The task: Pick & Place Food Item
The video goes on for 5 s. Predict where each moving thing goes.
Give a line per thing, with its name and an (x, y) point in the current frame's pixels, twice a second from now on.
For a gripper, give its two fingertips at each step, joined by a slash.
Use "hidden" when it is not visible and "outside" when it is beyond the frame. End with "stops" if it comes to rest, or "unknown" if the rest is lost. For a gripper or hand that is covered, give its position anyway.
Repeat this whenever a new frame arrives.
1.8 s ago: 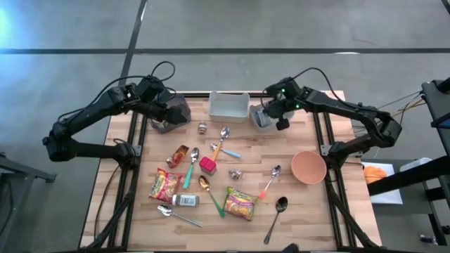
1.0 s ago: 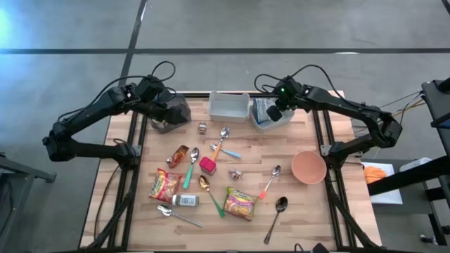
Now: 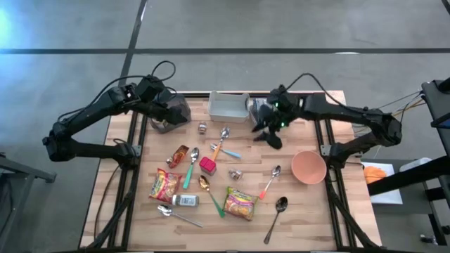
robot's left gripper: (175, 118)/(187, 121) (175, 118)/(187, 121) (175, 118)/(187, 122) (171, 122)/(183, 126) (171, 121)/(183, 125) (171, 120)/(183, 124) (168, 122)/(179, 129) stops
robot's right gripper: (253, 143)/(252, 134) (248, 154)/(253, 145) (237, 169)/(243, 160) (233, 177)/(239, 168) (232, 179)/(238, 170) (227, 168)/(231, 158) (240, 159)/(245, 150) (259, 181)/(270, 177) (263, 181)/(274, 181) (266, 180)/(274, 181) (270, 179)/(271, 179)

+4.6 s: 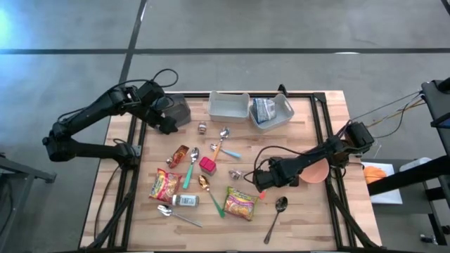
red-handled spoon: (270, 182) (269, 179) (267, 169) (259, 147) (244, 125) (229, 103) (226, 105) (229, 111) (229, 113) stops
robot's right gripper: (269, 179)/(273, 180) (267, 177)/(268, 177) (260, 166)/(260, 166) (252, 135)/(253, 135) (243, 97)/(243, 96) (226, 95)/(226, 95) (223, 105)/(223, 105) (227, 111)/(228, 111) (227, 114)/(227, 114) stops

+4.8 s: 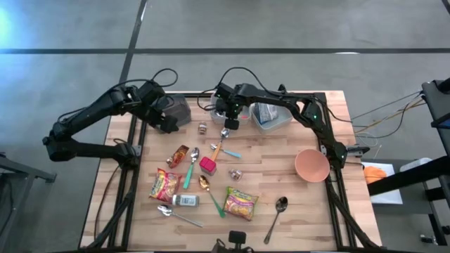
robot's left gripper: (165, 124)/(178, 130) (165, 124)/(178, 130) (165, 124)/(178, 130) (165, 124)/(178, 130) (165, 124)/(178, 130) (165, 124)/(178, 130) (165, 124)/(178, 130) (178, 120)/(190, 123) (176, 133)/(187, 142) (174, 140)/(183, 153) (168, 149)/(179, 159)
robot's right gripper: (229, 116)/(229, 115) (230, 119)/(230, 119) (230, 119)/(230, 119) (228, 120)/(229, 115) (228, 118)/(230, 110) (237, 116)/(240, 108) (248, 130)/(252, 122) (269, 147)/(275, 140) stops

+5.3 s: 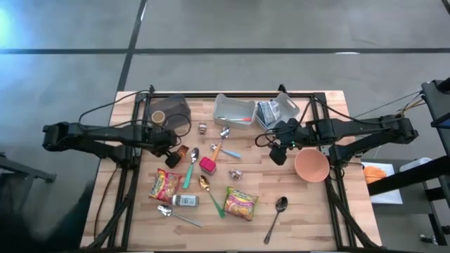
small red-brown snack packet: (178, 156) (178, 156) (178, 156) (178, 156) (178, 156) (178, 156) (178, 156) (178, 156) (178, 156) (183, 147) (189, 136)
robot's left gripper: (167, 149)/(178, 160) (170, 152)/(180, 161) (171, 151)/(181, 161) (175, 150)/(183, 158) (176, 142)/(184, 150) (178, 147)/(184, 156) (179, 145)/(183, 155) (180, 145)/(183, 155) (182, 149)/(183, 150) (182, 147)/(182, 147) (193, 131)/(193, 131)
robot's right gripper: (268, 147)/(273, 138) (267, 147)/(272, 139) (267, 147)/(272, 139) (267, 147)/(272, 139) (267, 147)/(272, 139) (267, 150)/(271, 141) (267, 149)/(271, 141) (267, 149)/(271, 141) (267, 149)/(271, 141) (266, 149)/(270, 141) (249, 141)/(252, 132)

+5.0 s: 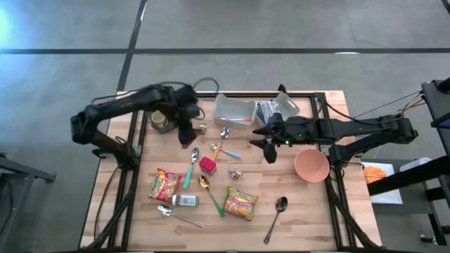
small red-brown snack packet: (189, 136) (210, 115) (217, 115) (218, 115) (218, 115) (219, 115) (220, 120) (221, 125) stops
robot's left gripper: (193, 131)/(193, 131) (209, 110)/(209, 110) (215, 110)/(215, 110) (216, 110)/(216, 110) (217, 110)/(217, 110) (217, 109)/(217, 109) (213, 112)/(214, 120) (214, 115)/(216, 123) (214, 112)/(216, 122) (216, 116)/(217, 126) (218, 120)/(218, 120)
robot's right gripper: (249, 141)/(252, 132) (243, 126)/(245, 118) (227, 126)/(229, 117) (213, 121)/(216, 112) (215, 118)/(215, 115) (215, 119)/(215, 117) (217, 125)/(217, 124) (219, 127)/(219, 126) stops

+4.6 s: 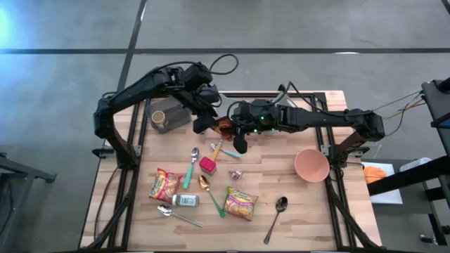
small red-brown snack packet: (223, 127) (223, 126) (219, 125) (196, 102) (175, 101) (164, 102) (161, 104) (157, 105) (157, 108) stops
robot's left gripper: (217, 117)/(217, 125) (218, 120)/(218, 120) (213, 119)/(213, 119) (190, 98)/(190, 98) (170, 93)/(170, 93) (160, 96)/(160, 96) (154, 99)/(154, 99) (153, 102)/(153, 102) (153, 109)/(153, 109) stops
robot's right gripper: (221, 129)/(221, 128) (221, 129)/(221, 128) (220, 134)/(222, 123) (229, 129)/(234, 116) (238, 133)/(243, 120) (238, 135)/(243, 122) (239, 139)/(243, 126) (240, 142)/(243, 128) stops

